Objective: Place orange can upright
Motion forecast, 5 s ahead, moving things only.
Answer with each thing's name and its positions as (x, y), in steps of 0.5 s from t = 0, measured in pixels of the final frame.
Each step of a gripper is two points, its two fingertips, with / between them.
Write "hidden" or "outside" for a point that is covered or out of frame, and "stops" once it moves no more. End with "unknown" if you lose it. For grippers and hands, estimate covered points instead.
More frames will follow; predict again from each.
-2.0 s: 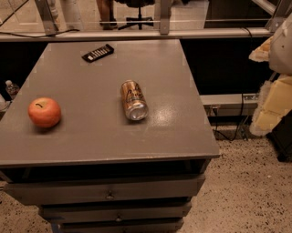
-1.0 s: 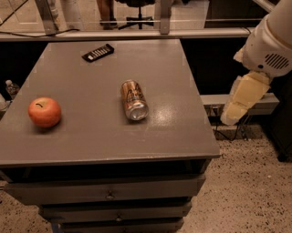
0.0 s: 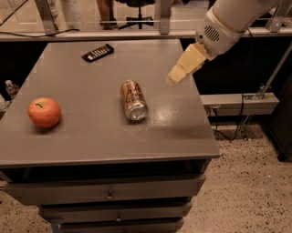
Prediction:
orange can: (134, 100) (134, 100) (134, 100) (134, 100) (134, 100) (134, 100) (134, 100) (135, 97) (138, 89) (140, 81) (141, 72)
robot gripper: (170, 82)/(203, 47) (164, 82)/(199, 51) (142, 78)/(185, 57) (118, 75)/(171, 62) (110, 83)/(166, 70) (108, 91)/(162, 77) (109, 96)/(156, 83) (120, 96)/(146, 87) (122, 86)/(147, 79) (125, 75)/(148, 71) (128, 63)/(144, 58)

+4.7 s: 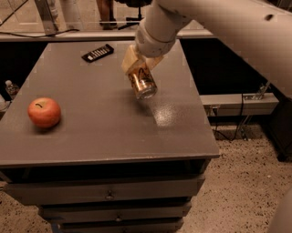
orange can: (141, 79) (141, 68) (142, 57) (147, 50) (151, 52) (154, 60) (158, 71) (161, 80) stops
robot gripper: (125, 72)/(148, 68) (129, 58)/(142, 53) (132, 44)/(136, 38) (139, 37)/(143, 31) (142, 41)/(146, 33) (145, 52)/(148, 41) (151, 67)/(154, 51) (155, 79)/(157, 61) (156, 83)/(157, 63) stops

